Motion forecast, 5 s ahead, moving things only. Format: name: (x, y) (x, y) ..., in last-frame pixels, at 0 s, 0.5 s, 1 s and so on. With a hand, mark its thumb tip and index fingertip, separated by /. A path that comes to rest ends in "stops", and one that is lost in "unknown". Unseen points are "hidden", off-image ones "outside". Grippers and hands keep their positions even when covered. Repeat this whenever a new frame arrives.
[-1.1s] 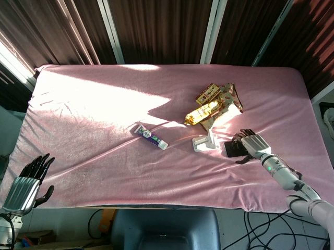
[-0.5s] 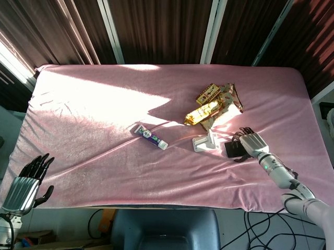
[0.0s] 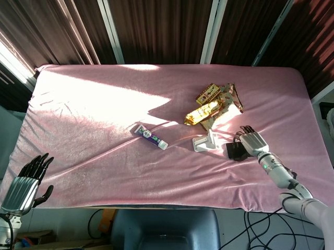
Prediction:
black smartphone: (242, 148) (242, 148) (239, 146) (229, 139) (214, 134) (205, 136) (208, 138) stops
right robot hand: (234, 159)/(234, 142) (234, 159)/(234, 141) (230, 156)/(231, 138) (221, 148)/(221, 129) (209, 143)/(207, 124) (199, 144)/(198, 127) (202, 145)/(201, 128) (204, 146)/(202, 128) (204, 146)/(202, 122) (211, 151)/(212, 118) (228, 168)/(224, 134)

